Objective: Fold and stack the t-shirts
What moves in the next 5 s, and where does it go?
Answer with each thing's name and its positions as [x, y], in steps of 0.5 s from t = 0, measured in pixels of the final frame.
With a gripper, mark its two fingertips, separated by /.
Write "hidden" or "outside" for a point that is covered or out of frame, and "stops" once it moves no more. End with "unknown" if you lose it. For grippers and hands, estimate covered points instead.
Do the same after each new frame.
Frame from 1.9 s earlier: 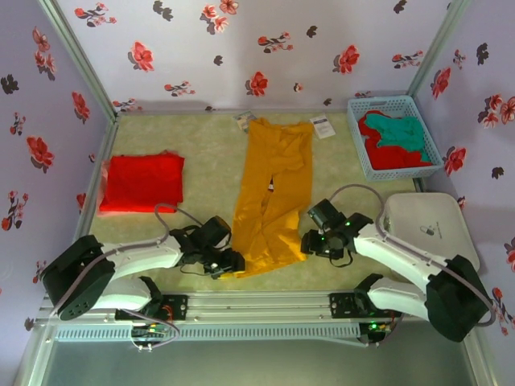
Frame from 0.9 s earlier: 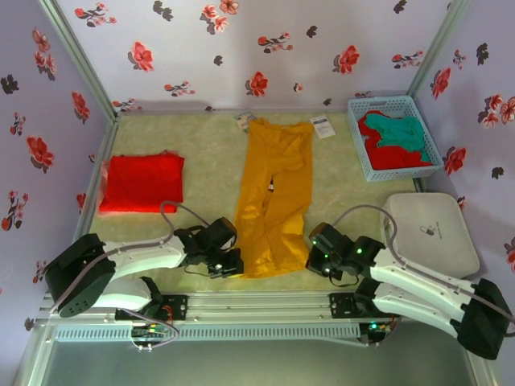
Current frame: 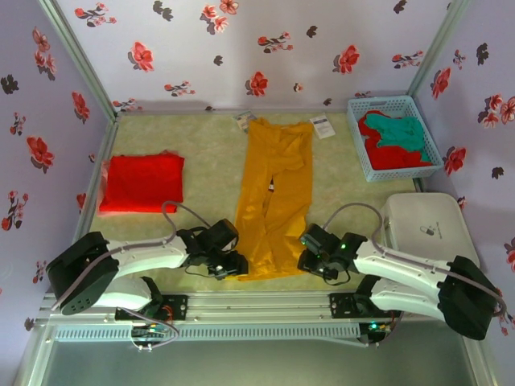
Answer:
yellow t-shirt: [274, 199] [276, 200] [279, 202] [281, 202] [282, 196] [282, 183] [282, 179] stops
robot's left gripper: [237, 275]/[246, 273] [242, 274]/[243, 273] [245, 269]/[245, 269] [252, 269]/[252, 269] [251, 256]/[252, 256] [249, 223]/[249, 223] [251, 199]/[251, 199] [252, 189]/[252, 189] [242, 175]/[250, 171] [235, 197]/[246, 194] [238, 225]/[250, 221]
robot's right gripper: [303, 266]/[315, 270] [306, 262]/[306, 262] [316, 272]/[316, 272] [320, 272]/[320, 272] [326, 252]/[326, 252] [326, 222]/[326, 222] [320, 197]/[320, 197] [316, 183]/[316, 183] [309, 165]/[321, 176] [309, 173]/[324, 187] [315, 216]/[329, 224]

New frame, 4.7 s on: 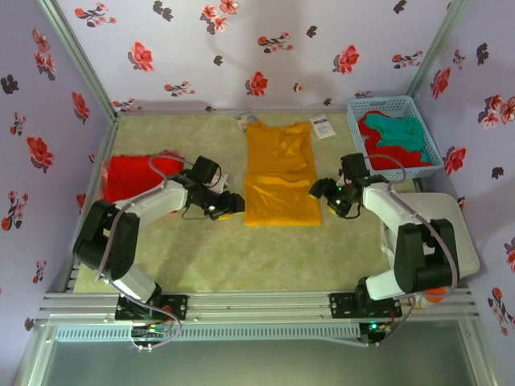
yellow t-shirt: [282, 176] [282, 176] [281, 176] [281, 176] [280, 176] [282, 180] [281, 191] [281, 205] [280, 199] [280, 191] [280, 189]
robot's left gripper: [233, 215]/[245, 211] [241, 226]/[252, 222] [246, 221]/[254, 218] [249, 219]/[255, 217] [251, 219]/[252, 218] [251, 219]/[251, 219] [248, 234]/[249, 234] [249, 246]/[249, 246] [247, 230]/[248, 230] [245, 210]/[246, 209] [244, 197]/[245, 197]
robot's right gripper: [312, 195]/[327, 207] [313, 219]/[325, 226] [312, 221]/[322, 226] [311, 217]/[319, 221] [314, 218]/[316, 220] [316, 223]/[316, 223] [318, 233]/[318, 233] [325, 244]/[325, 244] [325, 234]/[325, 234] [321, 208]/[321, 208] [320, 194]/[320, 194]

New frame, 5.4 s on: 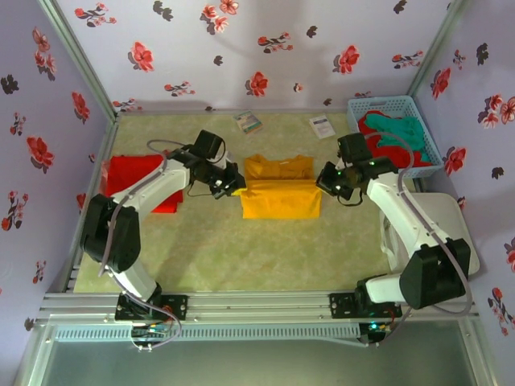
yellow t-shirt: [280, 188] [281, 188] [281, 187] [281, 187] [279, 183] [276, 179] stops
robot's left gripper: [245, 189]/[246, 189] [248, 183]/[248, 182] [243, 171]/[249, 166] [240, 164]/[243, 161] [266, 177]/[270, 173] [267, 170]/[270, 167] [258, 163]/[261, 160] [251, 152]/[253, 150] [266, 186]/[268, 185] [258, 195]/[260, 194] [229, 194]/[231, 193]
robot's right gripper: [320, 186]/[320, 186] [319, 178]/[319, 178] [310, 166]/[319, 173] [305, 155]/[322, 169] [297, 157]/[314, 173] [289, 150]/[303, 166] [287, 148]/[301, 164] [287, 138]/[302, 154] [273, 163]/[284, 182] [274, 169]/[285, 187] [276, 173]/[289, 189]

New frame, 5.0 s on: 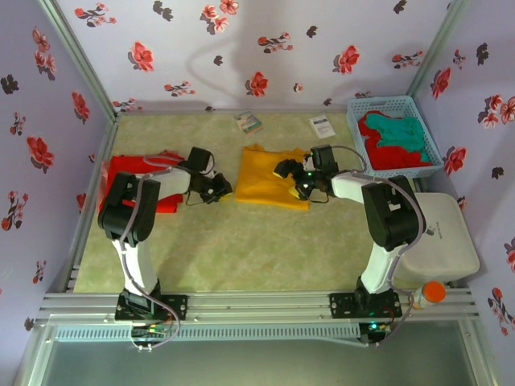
yellow t-shirt: [273, 178] [275, 178] [275, 178] [275, 178] [275, 178] [278, 178] [246, 179] [200, 184] [180, 176] [165, 171] [160, 170]
robot's left gripper: [230, 195]/[232, 193] [221, 170]/[234, 165] [232, 170]/[246, 168] [238, 177]/[251, 175] [246, 177]/[256, 175] [253, 177]/[253, 177] [225, 164]/[226, 164] [185, 164]/[186, 164] [164, 160]/[165, 160] [153, 152]/[153, 153] [146, 151]/[147, 151]
robot's right gripper: [276, 173]/[289, 189] [277, 169]/[293, 184] [285, 167]/[302, 181] [288, 171]/[304, 185] [290, 173]/[307, 187] [297, 171]/[313, 186] [299, 175]/[315, 189] [300, 176]/[316, 190] [300, 179]/[316, 194] stops

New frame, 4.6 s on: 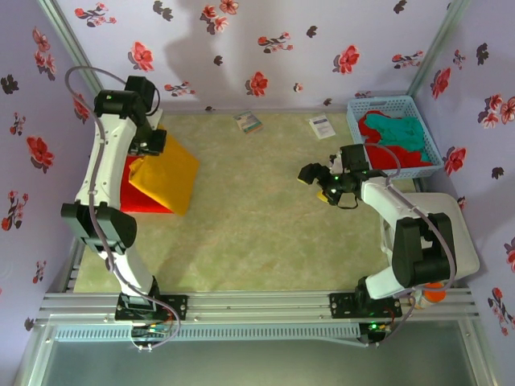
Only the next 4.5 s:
yellow t-shirt: [164, 170] [159, 170] [156, 170] [151, 176] [148, 176] [144, 179] [142, 182] stops
robot's left gripper: [151, 153]/[152, 153] [145, 150]/[146, 150] [141, 150]/[142, 150] [130, 158]/[131, 158] [119, 160]/[120, 160] [110, 166]/[111, 166] [92, 170]/[118, 170] [103, 162]/[135, 158] [129, 189]/[158, 184] [136, 189]/[165, 184]
robot's right gripper: [300, 179]/[316, 194] [300, 180]/[316, 195] [300, 182]/[316, 197] [301, 183]/[320, 199] [302, 183]/[320, 199] [301, 185]/[320, 200] [301, 186]/[319, 201] [320, 176]/[345, 186] [348, 181]/[378, 188] [351, 187]/[380, 193]

